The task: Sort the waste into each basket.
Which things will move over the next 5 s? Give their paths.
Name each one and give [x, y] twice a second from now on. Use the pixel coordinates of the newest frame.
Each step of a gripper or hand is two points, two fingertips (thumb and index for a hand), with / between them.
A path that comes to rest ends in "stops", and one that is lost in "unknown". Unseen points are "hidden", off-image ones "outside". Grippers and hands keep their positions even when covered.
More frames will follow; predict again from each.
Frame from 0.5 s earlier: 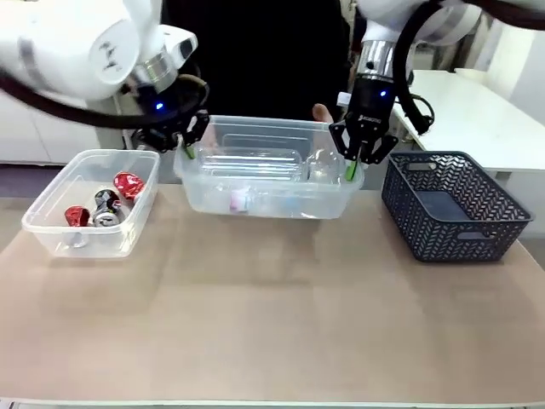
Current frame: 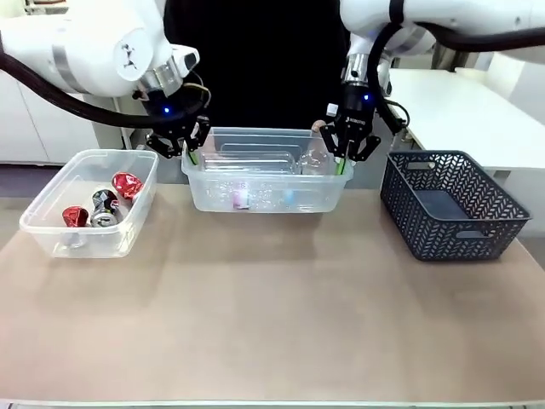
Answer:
clear plastic bin for bottles: [267, 170] [267, 168] [267, 167] [267, 166] [265, 168] [264, 170] [262, 171] [254, 168] [246, 166] [238, 163] [220, 179]
plastic bottle with blue cap: [252, 198] [252, 197] [251, 195] [250, 194] [250, 196] [249, 198] [248, 199] [236, 189] [225, 178] [213, 168] [198, 180]
clear cylindrical bottle: [261, 165] [262, 163] [262, 161] [262, 159] [263, 161] [263, 163] [263, 165] [257, 162] [250, 160] [244, 157] [229, 172]
hand on the left: [204, 129]/[209, 153] [204, 127]/[209, 153] [203, 126]/[209, 152] [203, 124]/[209, 152] [201, 126]/[209, 154] [199, 127]/[209, 156] [197, 128]/[209, 158] [201, 124]/[212, 150] [205, 121]/[215, 142] [209, 118]/[218, 134] outside
hand on the right: [314, 124]/[312, 154] [314, 124]/[312, 154] [314, 124]/[312, 154] [314, 124]/[312, 153] [313, 126]/[312, 155] [311, 128]/[312, 156] [310, 130]/[312, 158] [305, 135]/[305, 168] [300, 141]/[298, 179] [295, 146]/[291, 189] [308, 158]/[309, 188]
robot's left gripper: [194, 164]/[192, 164] [192, 160]/[189, 161] [199, 158]/[183, 162] [210, 148]/[182, 156] [215, 137]/[174, 147] [206, 142]/[164, 150] [211, 137]/[169, 146] [223, 121]/[183, 136] [123, 37]/[122, 99] [95, 34]/[100, 98] [96, 37]/[101, 101]
robot's right gripper: [342, 176]/[340, 176] [341, 171]/[339, 171] [348, 172]/[333, 169] [350, 163]/[323, 157] [361, 145]/[327, 135] [368, 153]/[333, 148] [367, 147]/[332, 142] [366, 144]/[336, 127] [463, 122]/[463, 61] [516, 96]/[530, 27] [505, 102]/[514, 34]

